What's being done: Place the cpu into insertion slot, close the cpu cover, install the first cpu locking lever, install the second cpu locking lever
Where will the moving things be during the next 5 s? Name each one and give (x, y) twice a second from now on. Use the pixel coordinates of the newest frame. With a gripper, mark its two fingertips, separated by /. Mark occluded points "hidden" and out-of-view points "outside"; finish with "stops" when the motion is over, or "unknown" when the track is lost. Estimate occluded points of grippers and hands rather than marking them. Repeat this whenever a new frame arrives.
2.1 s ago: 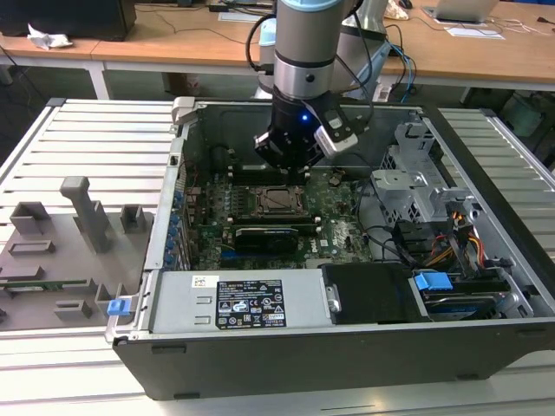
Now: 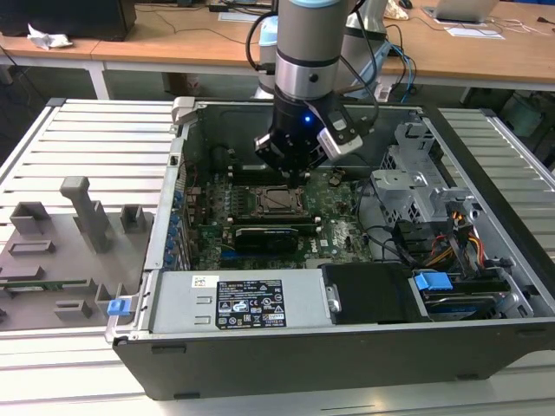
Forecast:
gripper: (293, 188)/(292, 188) (293, 190)/(293, 190) (293, 192)/(293, 192) (292, 197)/(292, 197) (292, 198)/(292, 198) (292, 200)/(291, 200) (289, 201)/(289, 201) (281, 204)/(280, 204) (275, 206)/(275, 206) (273, 209)/(273, 209) (271, 210)/(271, 210)

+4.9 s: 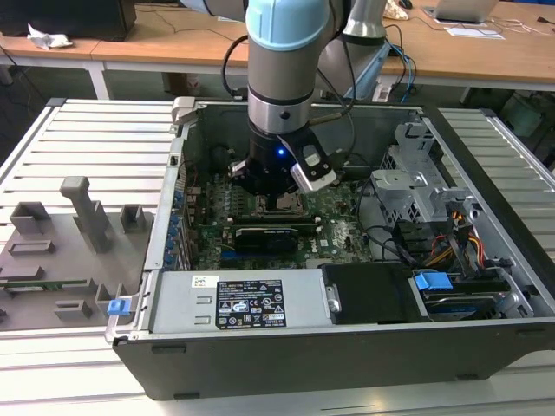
gripper: (272, 209)/(271, 209) (269, 210)/(269, 210) (265, 212)/(265, 212) (264, 213)/(263, 213) (261, 213)/(261, 213) (259, 214)/(259, 214) stops

